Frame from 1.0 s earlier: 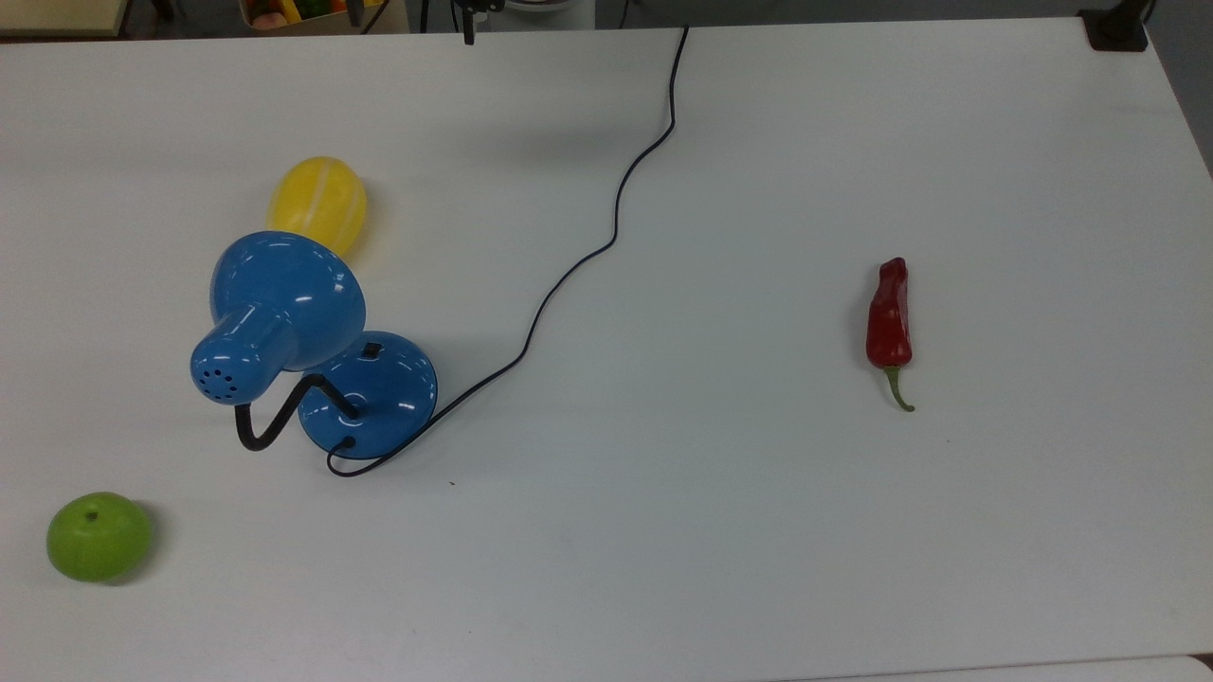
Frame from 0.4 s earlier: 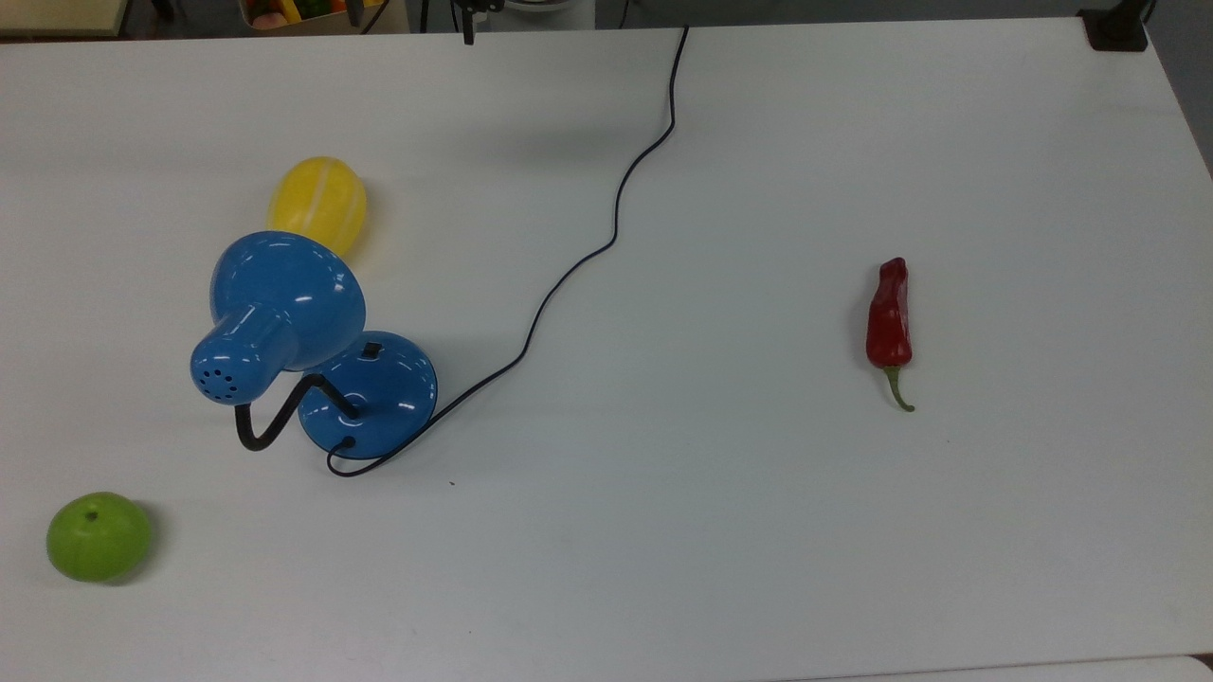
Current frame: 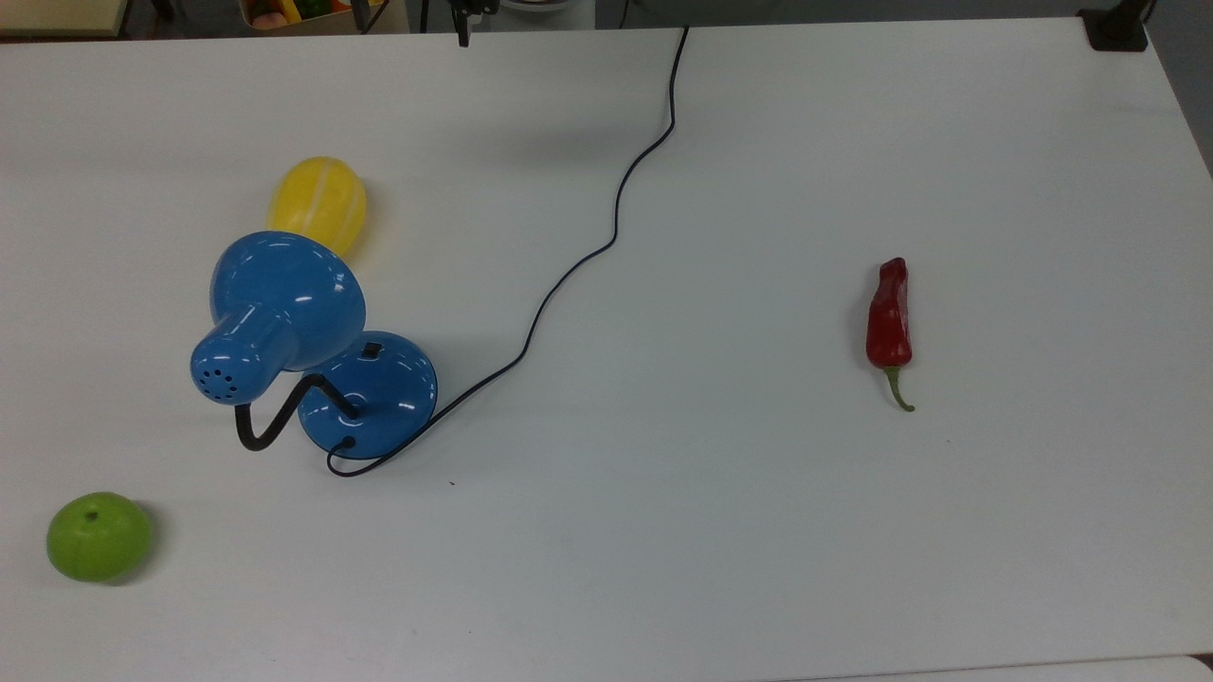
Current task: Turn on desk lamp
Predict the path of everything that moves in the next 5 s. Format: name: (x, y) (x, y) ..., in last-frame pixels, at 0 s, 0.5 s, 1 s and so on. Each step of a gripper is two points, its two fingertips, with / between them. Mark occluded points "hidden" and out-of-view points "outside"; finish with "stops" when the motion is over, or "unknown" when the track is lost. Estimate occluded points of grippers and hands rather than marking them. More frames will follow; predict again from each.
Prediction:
gripper: (370, 27)/(459, 40) (407, 42)/(425, 45) (408, 51)/(409, 52) (403, 145)/(404, 145) (406, 228)/(407, 228) (398, 283)/(398, 283) (378, 328)/(379, 328) (369, 350)/(369, 350) stops

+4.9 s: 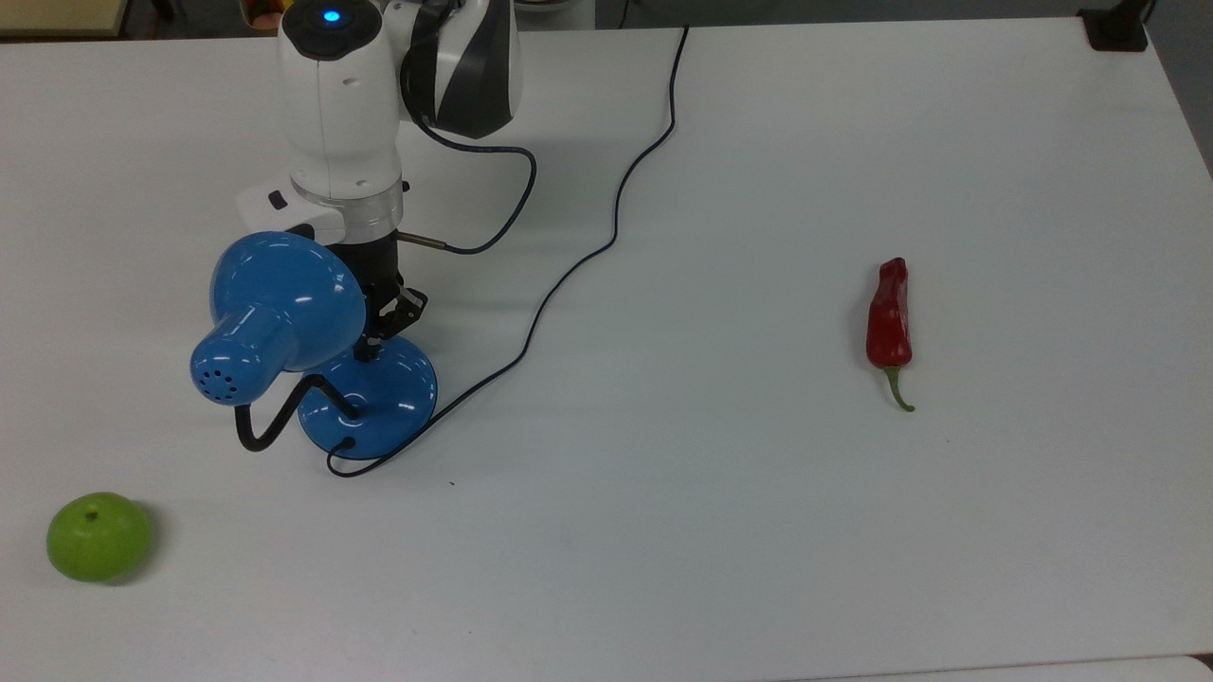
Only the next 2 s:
gripper: (370, 358)/(371, 358) (367, 364)/(368, 364) (368, 357)/(369, 357) (421, 259)/(422, 259) (487, 122)/(488, 122)

